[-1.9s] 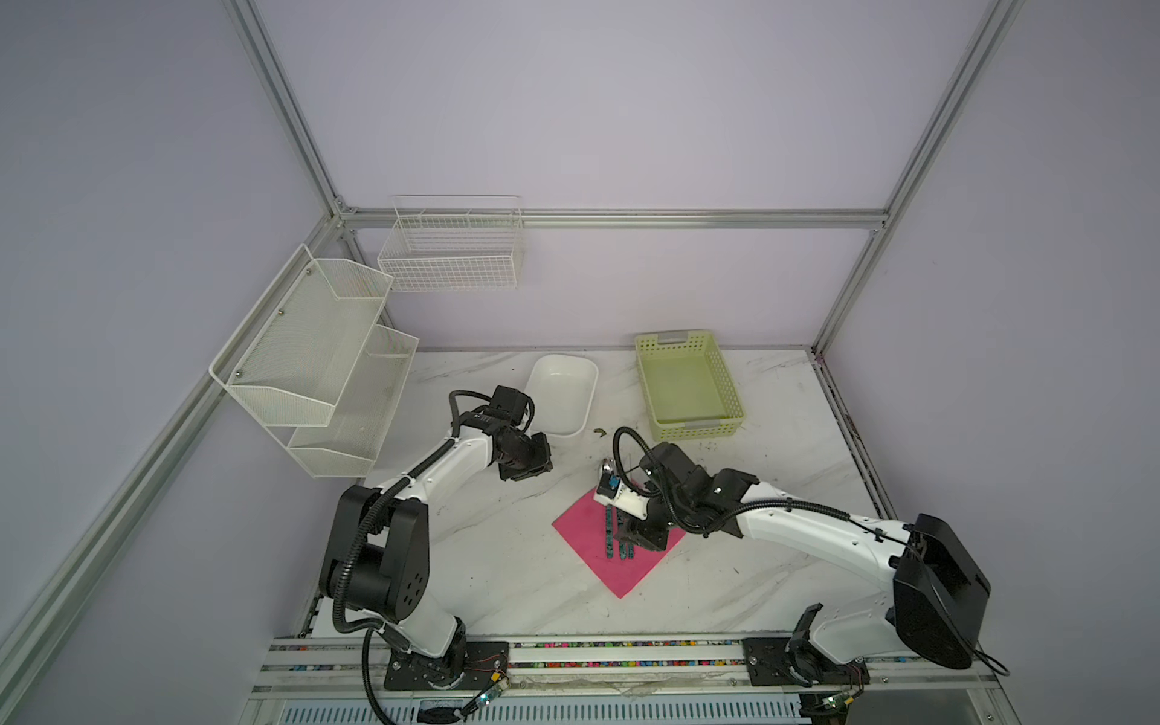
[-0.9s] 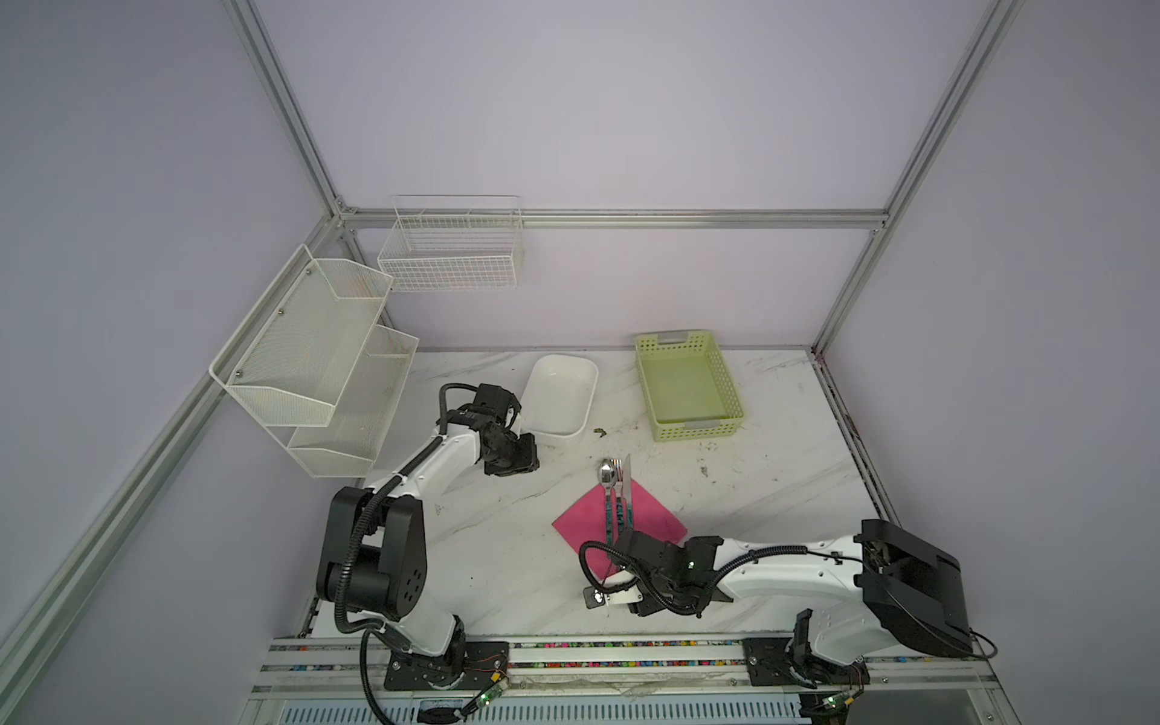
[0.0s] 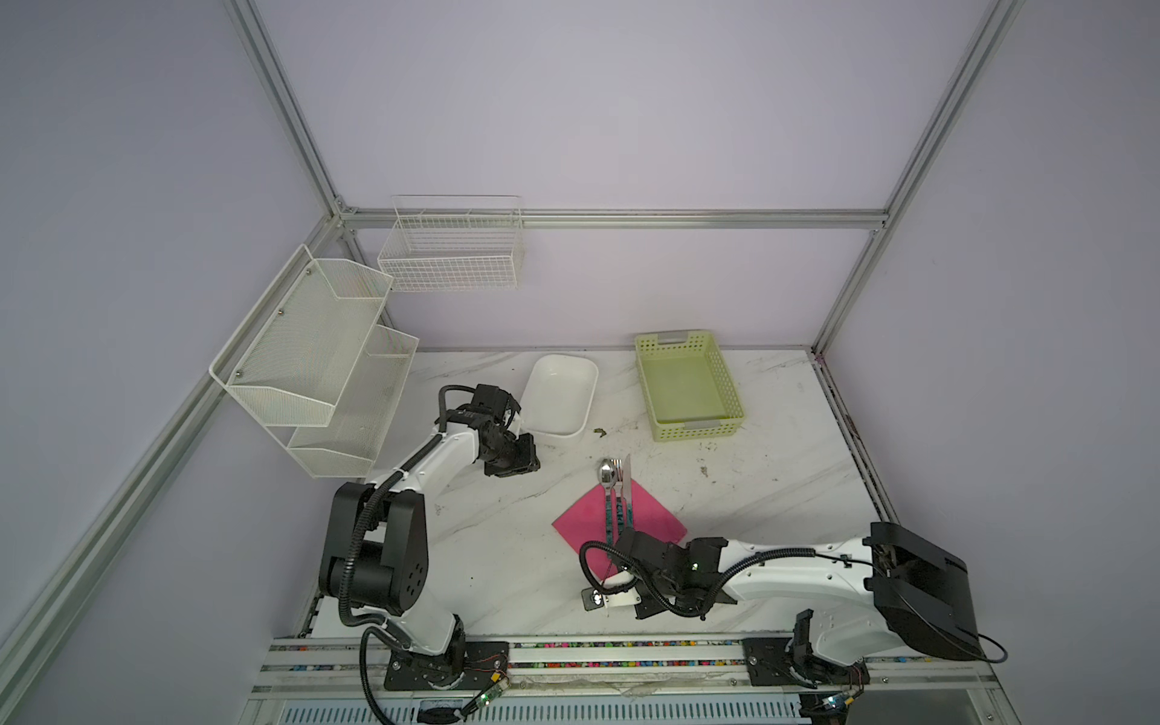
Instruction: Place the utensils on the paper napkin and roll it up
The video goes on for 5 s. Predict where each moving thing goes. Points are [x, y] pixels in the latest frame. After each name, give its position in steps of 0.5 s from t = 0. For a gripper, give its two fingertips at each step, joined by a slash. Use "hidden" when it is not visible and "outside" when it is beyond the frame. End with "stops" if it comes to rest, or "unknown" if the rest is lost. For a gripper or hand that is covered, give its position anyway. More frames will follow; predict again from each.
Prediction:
robot's left gripper: [529, 468]/[539, 465] [564, 483]/[571, 482] [581, 521]/[584, 520] [584, 523]/[586, 522] [584, 523]/[585, 523] [585, 523]/[586, 523] [580, 524]/[582, 523] [586, 548]/[588, 547] [593, 551]/[594, 550] stops
robot's right gripper: [618, 589]/[617, 586] [613, 580]/[613, 579] [616, 554]/[616, 553] [619, 540]/[619, 538] [617, 533]/[617, 532] [616, 527]/[617, 525] [613, 524]/[613, 523] [612, 524]/[612, 523] [614, 523]/[614, 522] [614, 524]/[616, 513] [603, 509]/[607, 506]

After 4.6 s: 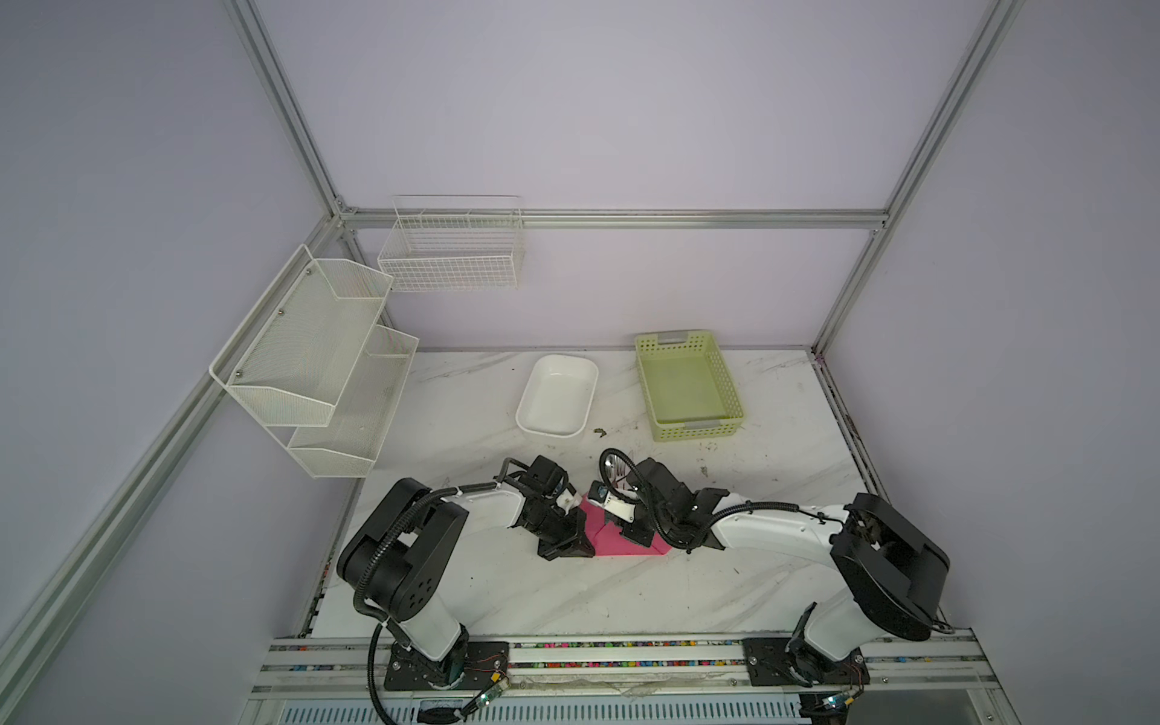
robot's left gripper: [593, 554]/[593, 554] [593, 554]/[593, 554] [593, 555]/[593, 554] [593, 555]/[593, 554] [593, 555]/[593, 554] [593, 555]/[593, 554] [592, 554]/[593, 553] [599, 550]/[601, 550] [614, 546]/[616, 546] stops
robot's right gripper: [612, 519]/[615, 508] [603, 520]/[607, 518] [622, 548]/[626, 549] [628, 551]/[632, 552] [638, 550]/[642, 551] stops

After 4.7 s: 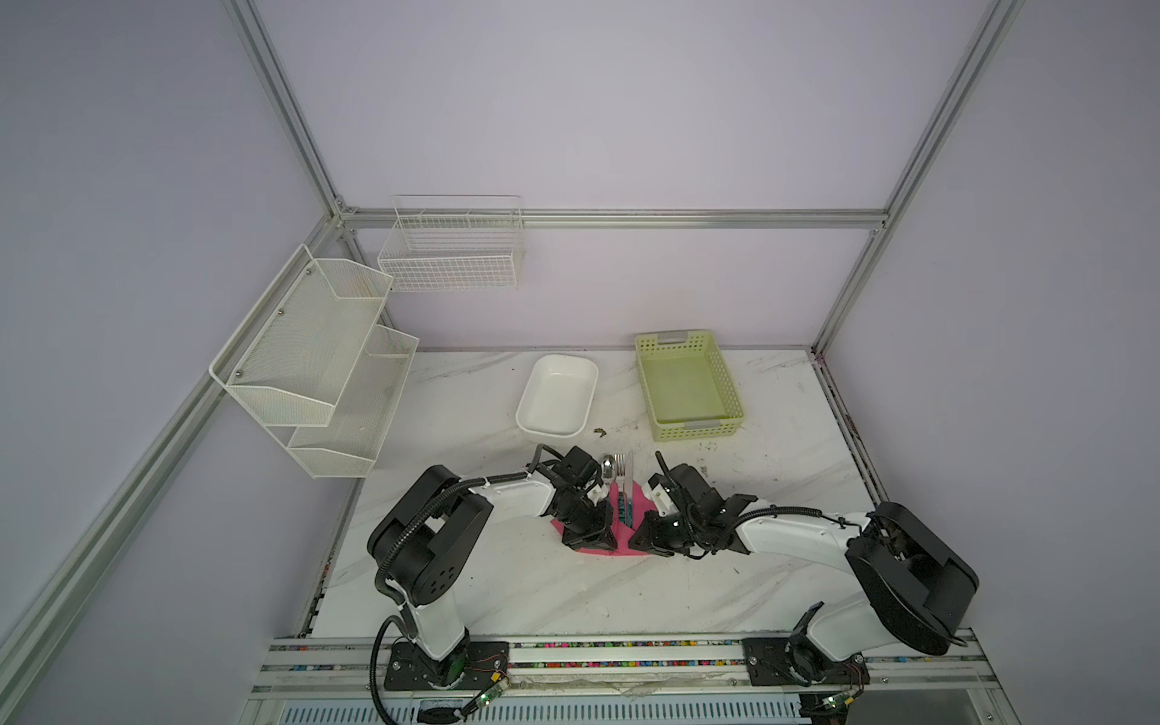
robot's right gripper: [630, 544]/[634, 545] [645, 548]/[650, 549] [670, 540]/[677, 542] [674, 522]/[690, 527] [658, 526]/[672, 531] [651, 527]/[665, 535] [665, 522]/[670, 524] [666, 521]/[667, 521] [666, 521]/[667, 522] [661, 517]/[662, 518] [648, 504]/[649, 505]

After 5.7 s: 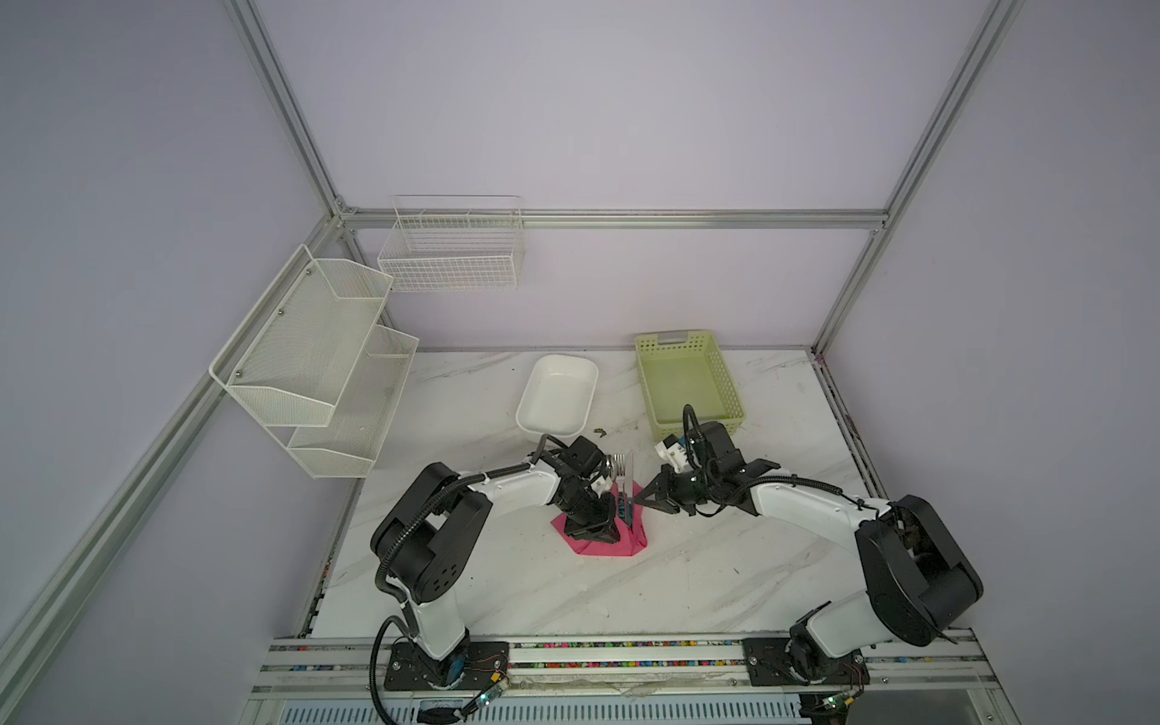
robot's left gripper: [615, 540]/[619, 539] [608, 540]/[612, 539] [608, 538]/[612, 537] [607, 532]/[612, 531] [599, 539]/[603, 538] [594, 543]/[597, 542] [594, 544]/[595, 544] [589, 543]/[592, 542] [593, 546]/[596, 545] [587, 555]/[588, 555] [587, 555]/[588, 555]
robot's right gripper: [636, 500]/[636, 501] [628, 501]/[628, 501] [608, 509]/[609, 509] [601, 513]/[602, 513] [599, 511]/[599, 512] [598, 511]/[598, 512] [590, 517]/[591, 518] [586, 523]/[587, 523] stops

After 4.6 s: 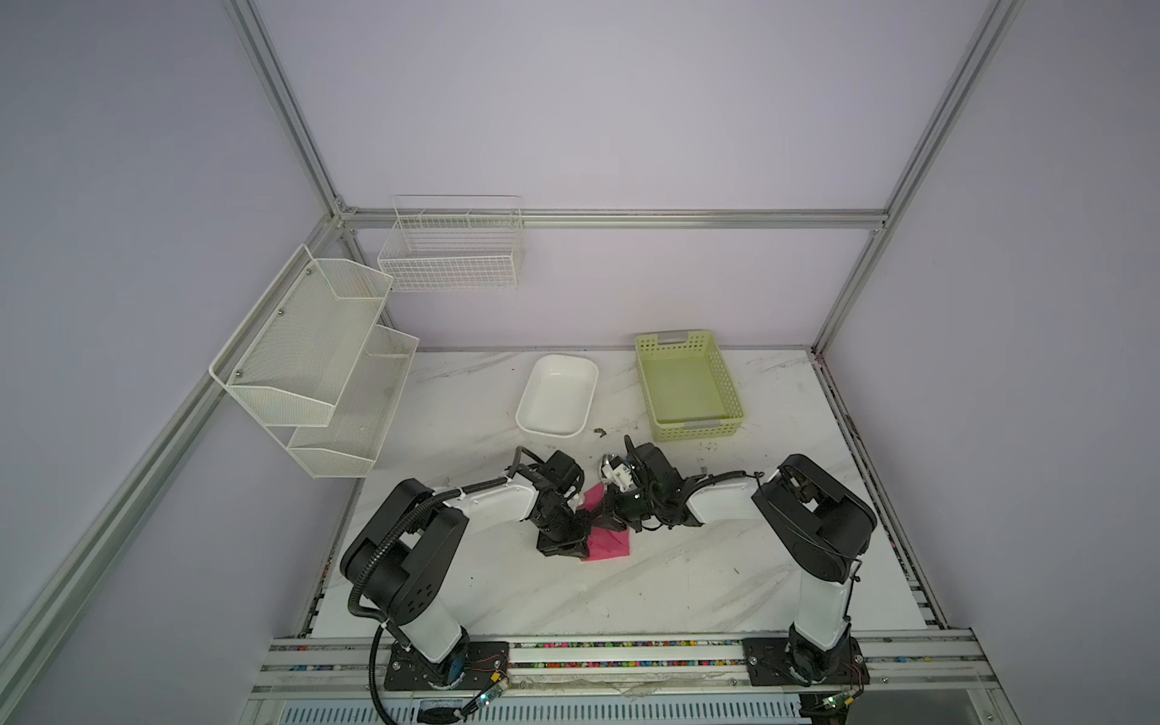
robot's left gripper: [587, 555]/[588, 555] [587, 555]/[588, 555] [582, 553]/[583, 553] [566, 539]/[569, 538] [571, 535]/[573, 535] [576, 536]/[577, 535] [577, 536]/[577, 536] [577, 536]/[577, 536] [582, 524]/[583, 523] [593, 524]/[593, 523] [594, 524]/[594, 524]

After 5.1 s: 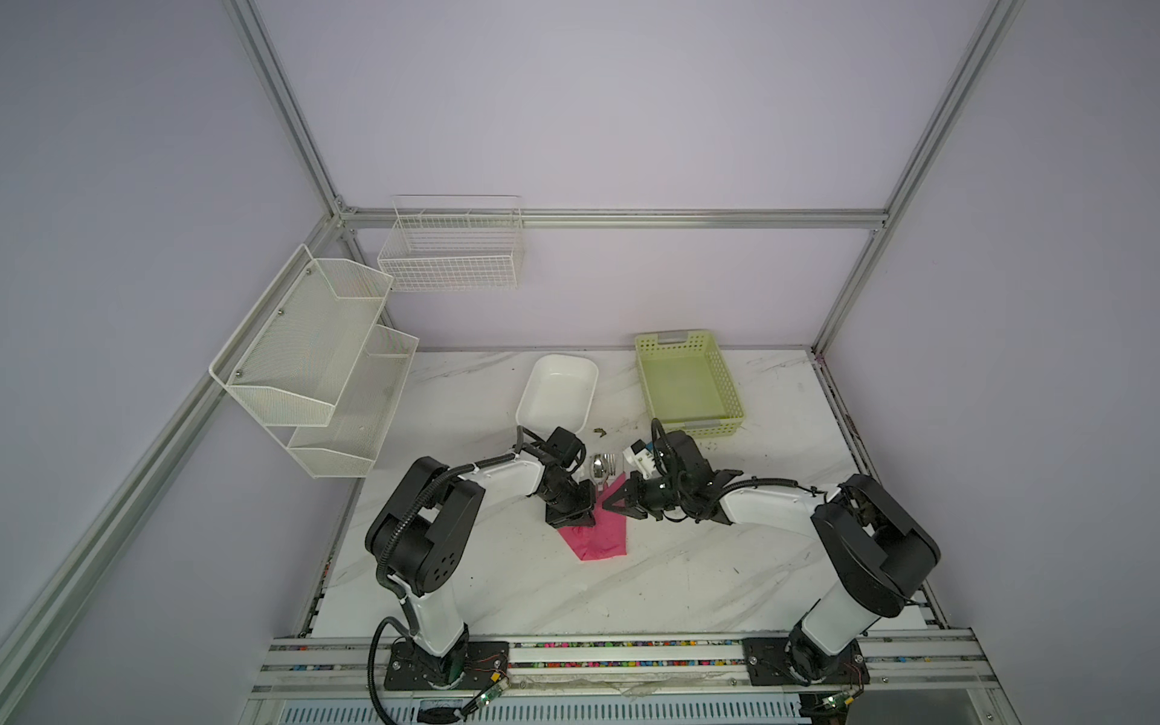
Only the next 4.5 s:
robot's right gripper: [603, 508]/[604, 508] [610, 553]/[611, 554] [612, 557]/[613, 557] [620, 532]/[621, 533] [621, 537]/[622, 537] [620, 513]/[620, 513] [624, 510]/[625, 510] [624, 501]/[625, 501] [622, 485]/[623, 486] [624, 484]/[625, 484]

